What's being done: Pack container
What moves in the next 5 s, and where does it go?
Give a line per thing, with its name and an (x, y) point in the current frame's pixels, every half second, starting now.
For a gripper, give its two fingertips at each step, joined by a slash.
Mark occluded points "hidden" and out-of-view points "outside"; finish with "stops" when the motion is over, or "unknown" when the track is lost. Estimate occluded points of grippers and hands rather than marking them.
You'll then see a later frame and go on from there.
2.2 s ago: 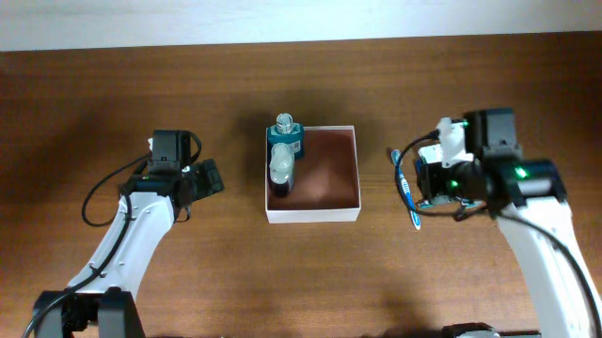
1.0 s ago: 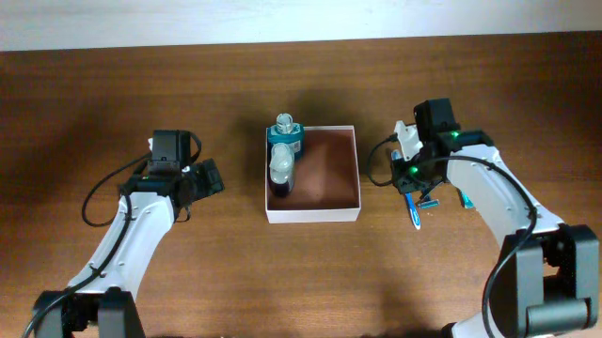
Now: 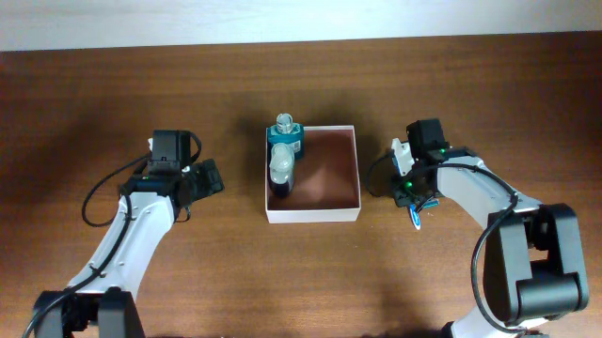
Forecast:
blue and white toothbrush: (406, 189) (406, 189) (406, 189) (407, 182) (408, 173) (401, 165) (358, 159) (332, 156) (329, 161) (330, 165) (330, 168)
robot's right gripper: (395, 195)/(410, 191) (396, 192)/(409, 188) (401, 191)/(406, 189) (403, 190)/(403, 190) (404, 182)/(405, 182) (399, 158)/(400, 158) (344, 154)/(344, 154) (327, 155)/(327, 155) (325, 158)/(326, 158) (325, 165)/(326, 165) (327, 169)/(327, 169)

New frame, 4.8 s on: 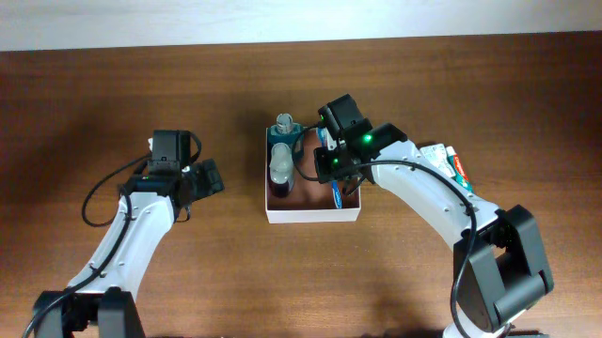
robot's right gripper: (326, 168)/(327, 168) (327, 170)/(327, 170) (324, 171)/(331, 170) (324, 167)/(331, 166) (413, 151)/(422, 152) (432, 166)/(441, 166) (416, 181)/(425, 181) (415, 189)/(424, 188) stops

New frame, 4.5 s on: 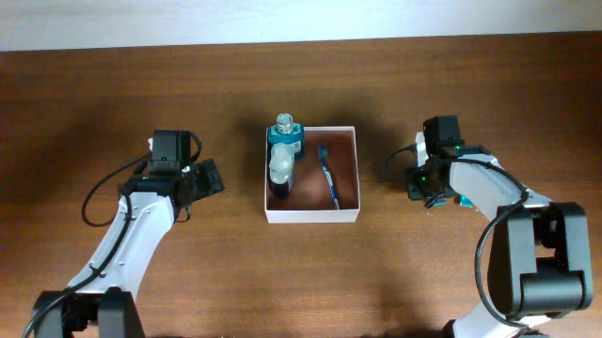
blue disposable razor: (430, 184) (425, 185) (421, 186) (414, 184) (396, 170) (378, 156) (347, 158) (327, 163) (324, 172) (323, 179) (323, 181)
robot's right gripper: (414, 189)/(429, 188) (418, 189)/(426, 189) (418, 190)/(420, 190) (418, 194)/(418, 194) (411, 174)/(411, 174) (373, 162)/(373, 162) (334, 162)/(334, 162) (325, 169)/(326, 169) (324, 179)/(324, 179) (318, 180)/(328, 179) (325, 161)/(336, 160)

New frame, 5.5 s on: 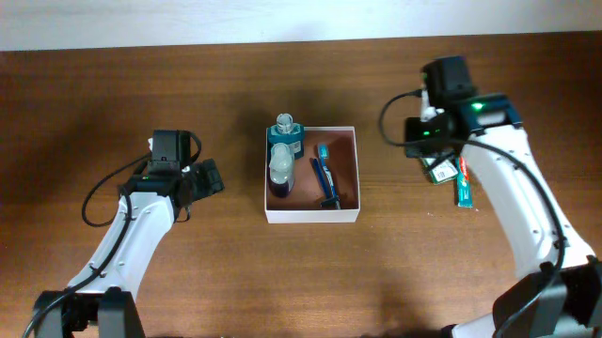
robot's right gripper: (409, 144)/(432, 145) (415, 152)/(449, 148) (419, 166)/(455, 162) (413, 177)/(451, 173) (406, 177)/(444, 172) (411, 166)/(449, 167) (415, 159)/(450, 163) (413, 160)/(447, 165) (419, 161)/(441, 164) (421, 162)/(437, 164) (422, 165)/(434, 166)

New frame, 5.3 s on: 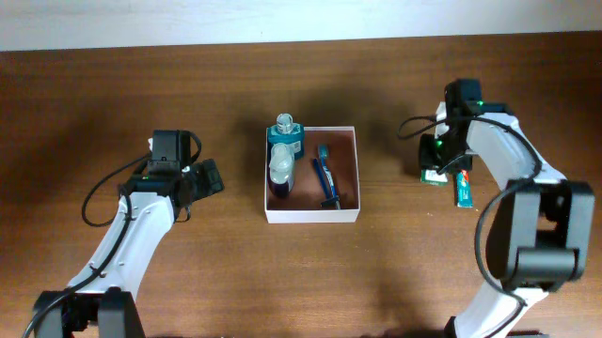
green and white soap packet: (435, 164) (401, 157) (348, 168) (328, 169) (328, 170) (329, 169) (331, 167) (329, 168) (322, 176) (313, 183) (312, 183)
robot's right gripper: (423, 165)/(434, 167) (383, 160)/(395, 160) (330, 174)/(342, 172) (317, 173)/(329, 172) (315, 175)/(327, 174) (312, 175)/(323, 174) (320, 172)/(332, 171) (319, 173)/(330, 172) (315, 175)/(331, 174) (313, 170)/(330, 169) (380, 141)/(398, 142)

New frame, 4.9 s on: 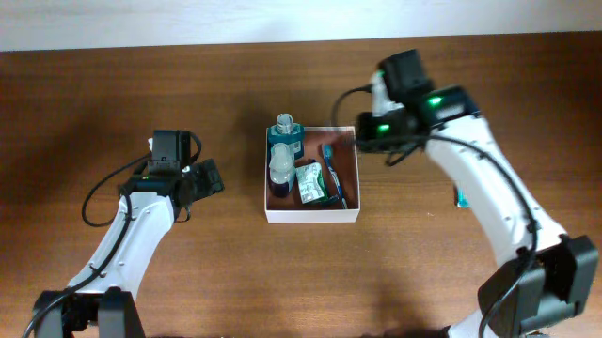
small toothpaste tube: (462, 176) (462, 176) (462, 176) (462, 176) (462, 176) (462, 176) (461, 178) (460, 179) (430, 151) (376, 146) (349, 154)
robot's right gripper: (358, 141)/(376, 141) (457, 144)/(478, 151) (464, 150)/(487, 155) (460, 163)/(484, 164) (447, 169)/(471, 167) (451, 168)/(461, 168) (454, 169)/(458, 169) (455, 172)/(458, 172) (414, 136)/(417, 135) (364, 141)/(366, 141) (341, 147)/(344, 147)

